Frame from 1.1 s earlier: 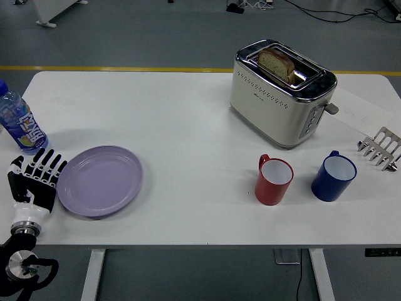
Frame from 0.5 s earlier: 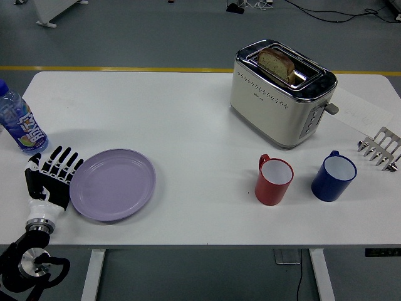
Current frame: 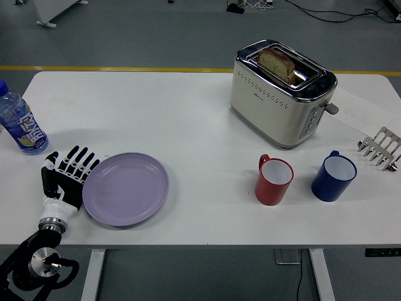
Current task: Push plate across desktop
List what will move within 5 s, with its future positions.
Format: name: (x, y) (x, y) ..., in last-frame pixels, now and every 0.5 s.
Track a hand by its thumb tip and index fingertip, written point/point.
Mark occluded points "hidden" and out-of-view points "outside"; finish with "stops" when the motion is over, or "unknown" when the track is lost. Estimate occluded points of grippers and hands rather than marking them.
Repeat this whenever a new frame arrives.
purple plate: (126, 189) (142, 195) (159, 202) (172, 208) (179, 211) (183, 212) stops
black and white robot hand: (56, 153)/(78, 147) (76, 153)/(98, 148) (97, 154)/(118, 151) (115, 154)/(136, 153) (125, 154)/(146, 154) (130, 153)/(151, 154) (127, 150)/(148, 150) (95, 143)/(117, 140) (63, 139)/(85, 134) outside outside

